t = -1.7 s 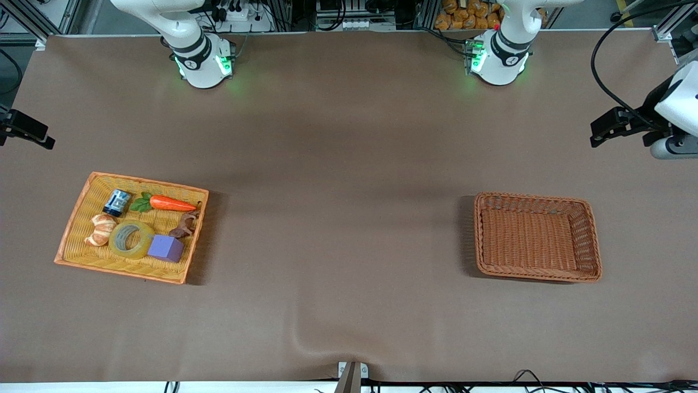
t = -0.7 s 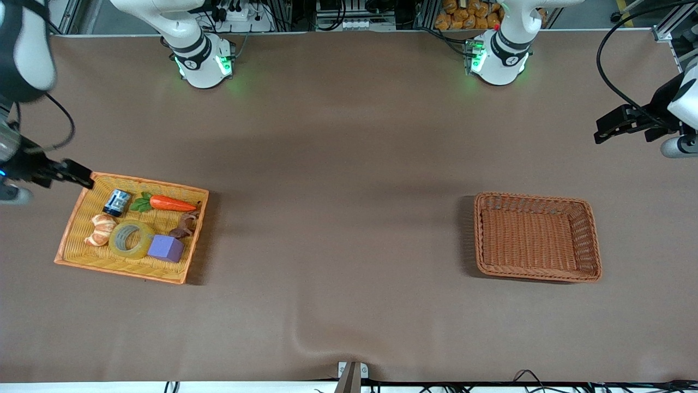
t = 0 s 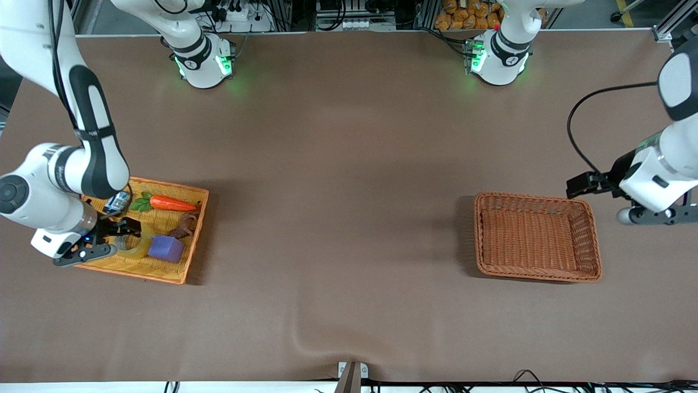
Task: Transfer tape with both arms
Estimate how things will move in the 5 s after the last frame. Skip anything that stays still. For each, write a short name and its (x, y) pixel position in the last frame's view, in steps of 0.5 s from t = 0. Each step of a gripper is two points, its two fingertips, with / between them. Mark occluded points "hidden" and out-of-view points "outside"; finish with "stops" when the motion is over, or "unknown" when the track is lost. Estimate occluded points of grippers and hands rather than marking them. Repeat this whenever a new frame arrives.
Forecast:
yellow tape roll: (131, 239) (130, 242) (129, 245) (142, 245) (216, 235) (289, 224) (347, 215) (349, 210) stops
robot's left gripper: (570, 195)/(612, 193) (560, 210)/(599, 209) (542, 212)/(579, 207) (506, 220)/(539, 210) (505, 222)/(537, 212) (504, 224)/(536, 214) (490, 225)/(522, 215) (477, 227)/(509, 215) (435, 231)/(463, 215) (380, 226)/(407, 210) (349, 220)/(375, 206)
robot's right gripper: (103, 242)/(136, 234) (125, 242)/(153, 235) (138, 241)/(146, 239) (131, 240)/(138, 237) (178, 216)/(186, 215) (310, 206)/(318, 206) (350, 213)/(361, 214) (252, 216)/(285, 215) (129, 171)/(167, 171) (57, 161)/(97, 164) (40, 158)/(81, 161)

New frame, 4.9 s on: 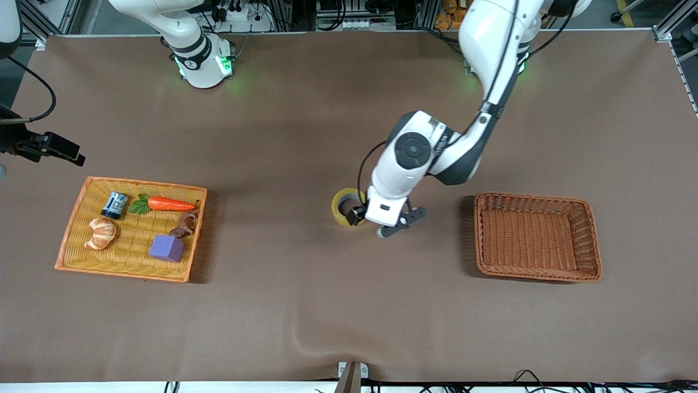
yellow tape roll: (350, 206) (350, 206) (350, 206) (350, 206) (352, 205) (381, 219) (451, 223) (499, 225) (521, 231) (529, 234) (528, 233)
robot's left gripper: (355, 223)/(381, 209) (345, 211)/(369, 197) (353, 206)/(376, 192) (353, 200)/(371, 189) (361, 199)/(367, 196) (383, 211)/(389, 207) (459, 216)/(465, 211) (543, 215)/(551, 212) (553, 227)/(560, 224) (541, 233)/(547, 231) (536, 235)/(555, 229)
robot's right gripper: (41, 158)/(81, 162) (32, 153)/(73, 156) (30, 144)/(72, 147) (24, 143)/(66, 146) (26, 140)/(68, 143) (24, 140)/(66, 143) (12, 138)/(55, 143) stops

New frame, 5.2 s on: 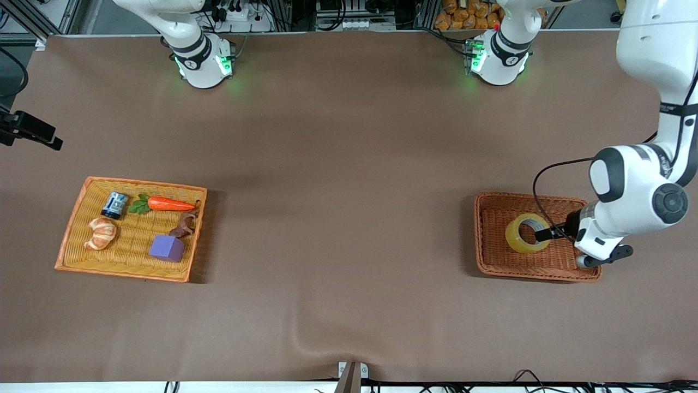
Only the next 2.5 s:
robot's left gripper: (539, 237)/(566, 229) (564, 228)/(596, 219) (603, 198)/(642, 190) (612, 173)/(655, 167) (616, 147)/(663, 144) (605, 153)/(653, 152)

